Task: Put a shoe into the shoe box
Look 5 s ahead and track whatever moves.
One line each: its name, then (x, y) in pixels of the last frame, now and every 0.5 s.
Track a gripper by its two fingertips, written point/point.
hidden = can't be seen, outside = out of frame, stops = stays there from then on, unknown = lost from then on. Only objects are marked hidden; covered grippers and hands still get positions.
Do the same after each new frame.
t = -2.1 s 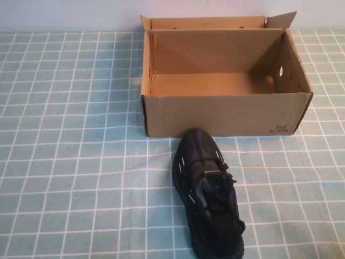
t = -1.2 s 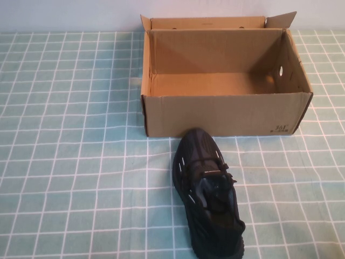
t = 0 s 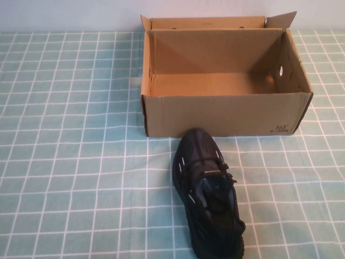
black sneaker: (209, 195) (209, 195) (209, 195) (209, 195) (209, 195) (208, 196) (209, 197) (221, 198) (233, 200) (236, 184) (226, 142)
robot's left gripper: outside outside outside outside outside outside outside outside outside outside (11, 177)/(11, 177)
robot's right gripper: outside (295, 184)/(295, 184) (223, 184)/(229, 170) (216, 181)/(222, 158) (215, 181)/(219, 158) (211, 177)/(215, 162) (213, 181)/(213, 180) (230, 163)/(231, 162) (242, 158)/(242, 157) (245, 137)/(246, 136) (230, 95)/(230, 94)

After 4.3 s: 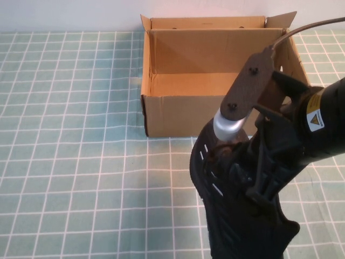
black sneaker: (240, 201) (230, 159) (220, 117) (209, 83) (196, 77) (195, 76) (195, 74) (193, 72) (185, 71) (177, 70) (184, 59)
robot's left gripper: outside outside (63, 135)/(63, 135) (166, 92)/(173, 98) (174, 64)/(214, 92) (175, 61)/(214, 85) (174, 67)/(211, 87) (180, 70)/(200, 82) (175, 75)/(179, 77) (162, 69)/(165, 71) (173, 36)/(175, 38)
robot's right gripper: (245, 160)/(245, 160) (241, 115)/(241, 115) (228, 70)/(228, 70) (221, 39)/(221, 39) (209, 34)/(209, 34) (207, 36)/(207, 36) (209, 37)/(209, 37) (209, 37)/(210, 37) (209, 37)/(210, 37) (201, 36)/(216, 29) (244, 54)/(250, 51)

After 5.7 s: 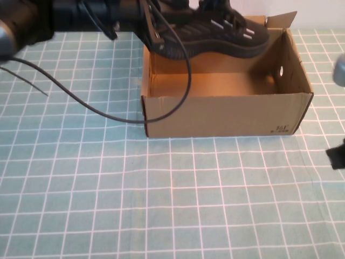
black sneaker: (208, 35) (213, 46) (217, 57) (220, 65) (220, 66) (212, 77) (212, 77) (212, 77) (214, 76) (215, 76) (216, 75)
cardboard shoe box: (224, 79) (224, 79) (224, 78) (225, 77) (226, 77) (224, 78) (224, 78) (224, 78) (227, 78) (229, 78) (232, 78)
robot's left gripper: (187, 12)/(188, 14) (194, 28)/(195, 30) (202, 37)/(203, 39) (202, 51)/(203, 53) (193, 45)/(197, 49) (182, 40)/(194, 42) (172, 49)/(186, 52) (161, 51)/(176, 55) (166, 61)/(177, 64) (174, 55)/(175, 56) (185, 49)/(185, 50)
robot's right gripper: outside outside (342, 150)/(342, 150) (327, 156)/(327, 156) (316, 163)/(316, 163) (311, 164)/(311, 164) (309, 161)/(309, 161) (308, 161)/(308, 161) (305, 161)/(305, 161) stops

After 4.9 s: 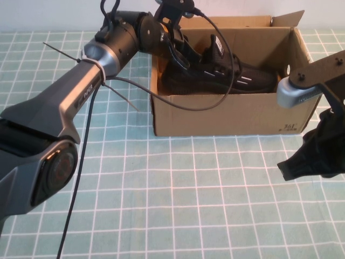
robot's left gripper: (185, 49)/(185, 49) (175, 46)/(189, 51) (167, 8)/(173, 11) outside (62, 34)/(63, 34) outside (25, 221)/(25, 221) (28, 225)/(28, 225) stops
robot's right gripper: (303, 161)/(303, 161) (302, 162)/(302, 162) (305, 166)/(305, 166) (331, 176)/(331, 176) outside outside (337, 235)/(337, 235) outside outside outside outside

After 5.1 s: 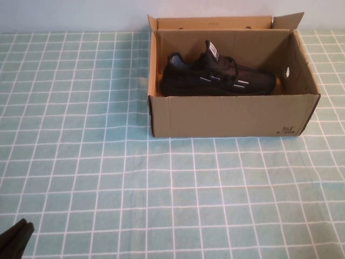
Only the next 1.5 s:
robot's left gripper: (29, 226)/(29, 226) (30, 227)/(30, 227) (30, 227)/(30, 227) outside

